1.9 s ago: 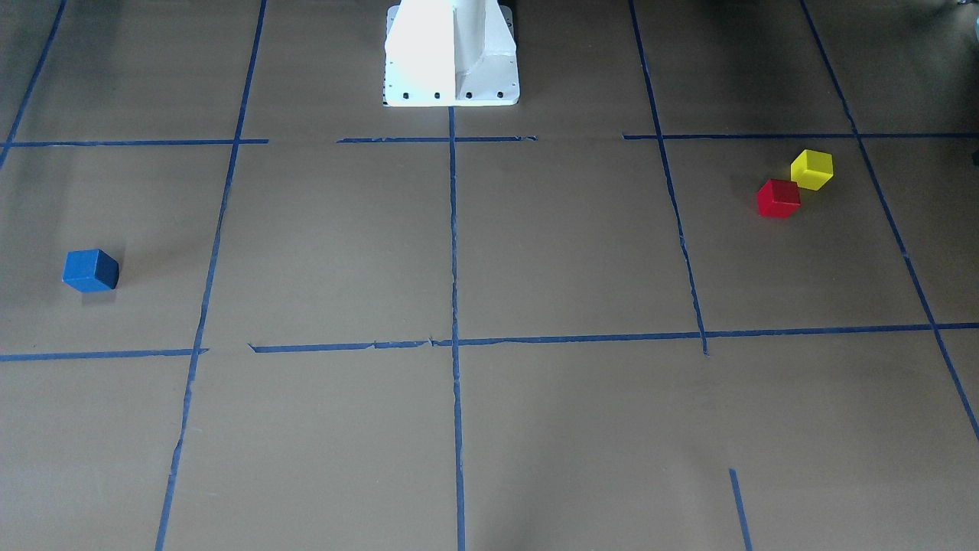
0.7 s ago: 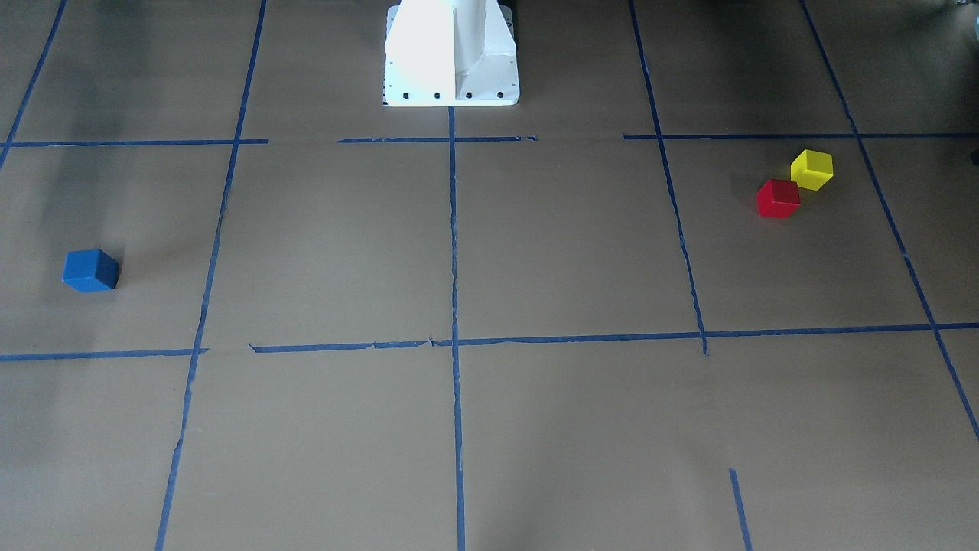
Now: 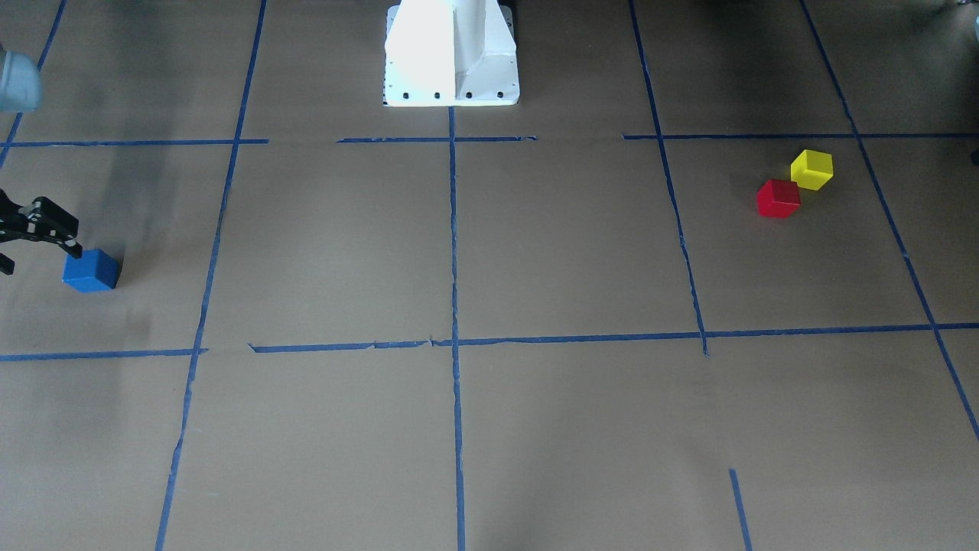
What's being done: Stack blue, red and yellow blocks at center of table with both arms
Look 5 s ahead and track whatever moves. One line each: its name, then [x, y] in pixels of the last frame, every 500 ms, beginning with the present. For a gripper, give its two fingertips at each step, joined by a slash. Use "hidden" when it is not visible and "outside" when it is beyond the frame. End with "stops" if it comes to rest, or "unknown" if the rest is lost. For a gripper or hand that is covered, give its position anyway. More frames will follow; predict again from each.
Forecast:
blue block: [90, 271] [90, 271] [90, 271] [103, 276] [154, 278] [299, 272] [381, 267] [420, 262] [459, 258] stops
robot's right gripper: [85, 255]/[23, 269] [98, 260]/[38, 271] [111, 258]/[54, 269] [110, 265]/[76, 272] [155, 276]/[121, 284] [307, 272]/[275, 277] [445, 257]/[414, 257] [475, 252]/[445, 251] [483, 251]/[432, 250] [460, 250]/[402, 250] [298, 282]/[229, 292]

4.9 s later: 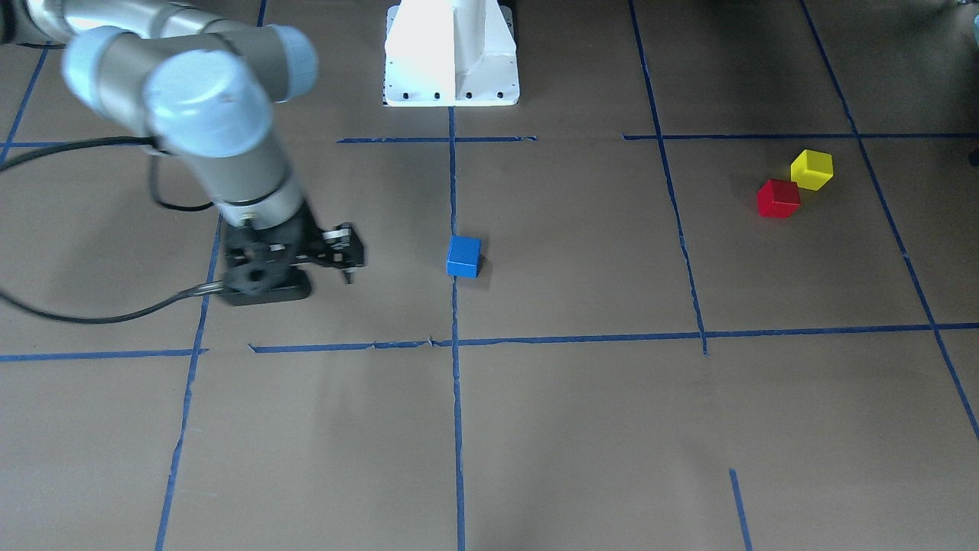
red block: [779, 199] [779, 199] [779, 199] [779, 199] [779, 199] [779, 199] [779, 199] [779, 199] [734, 213] [676, 226] [591, 232]
robot's left gripper: outside/[970, 160] outside/[976, 175] outside [977, 224]/[917, 205] [872, 217]/[821, 203] [822, 201]/[773, 194] [804, 200]/[756, 195] [789, 205]/[755, 202] [762, 210]/[734, 205] [675, 234]/[645, 229] [533, 240]/[500, 236]
robot's right gripper: [344, 277]/[278, 283] [85, 275]/[7, 299] outside outside stops

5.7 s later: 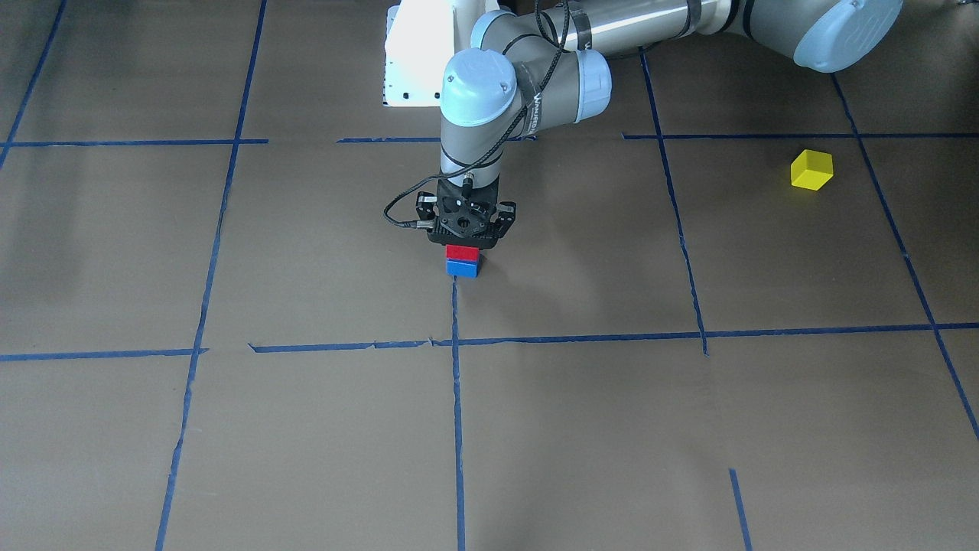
robot's left gripper: [477, 249]/[445, 245] [477, 249]/[445, 245] [479, 249]/[447, 246] [485, 247]/[436, 241] [515, 245]/[457, 235] [710, 243]/[652, 225] [861, 189]/[808, 175] [888, 164]/[840, 157] [877, 166]/[831, 160] [853, 166]/[808, 160] [835, 166]/[790, 158]

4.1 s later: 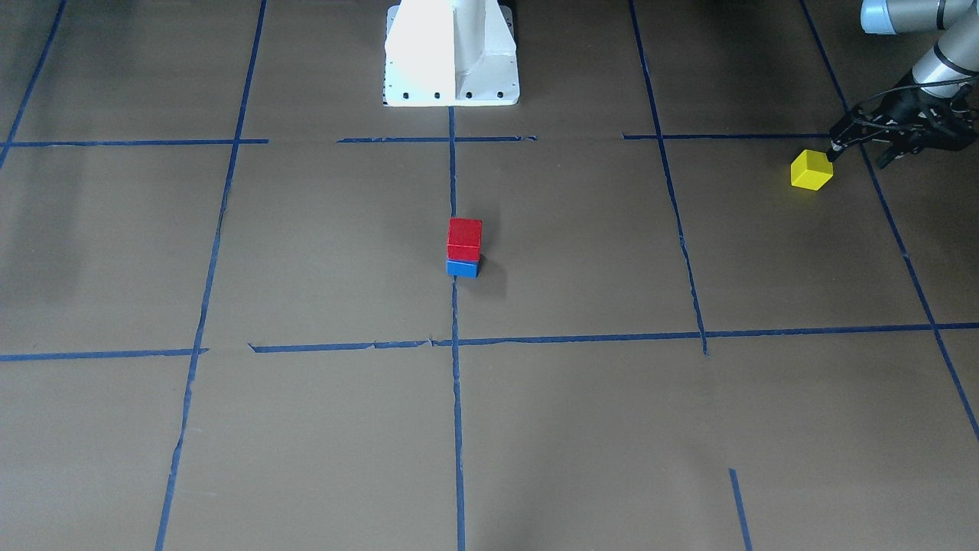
yellow block: [812, 170] [812, 170] [812, 170] [806, 171] [784, 176] [711, 185] [605, 198] [551, 207] [502, 216] [464, 224] [464, 225]
robot's left gripper: [874, 166]/[828, 160] [851, 166]/[806, 160] [834, 166]/[789, 159] [818, 174]/[781, 168] [793, 180]/[767, 173] [738, 198]/[709, 191] [621, 201]/[588, 197] [505, 210]/[470, 209] [484, 220]/[449, 218] [479, 229]/[445, 227] [480, 231]/[446, 229]

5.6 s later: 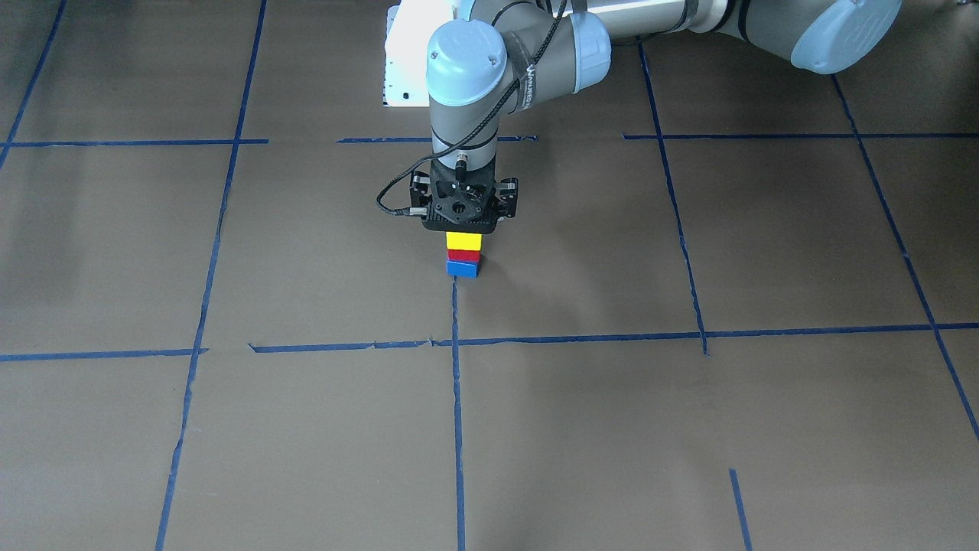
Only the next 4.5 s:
robot's left gripper: [487, 229]/[437, 225] [520, 229]/[458, 224] [664, 239]/[601, 230] [908, 226]/[843, 216] outside/[962, 162] outside stops

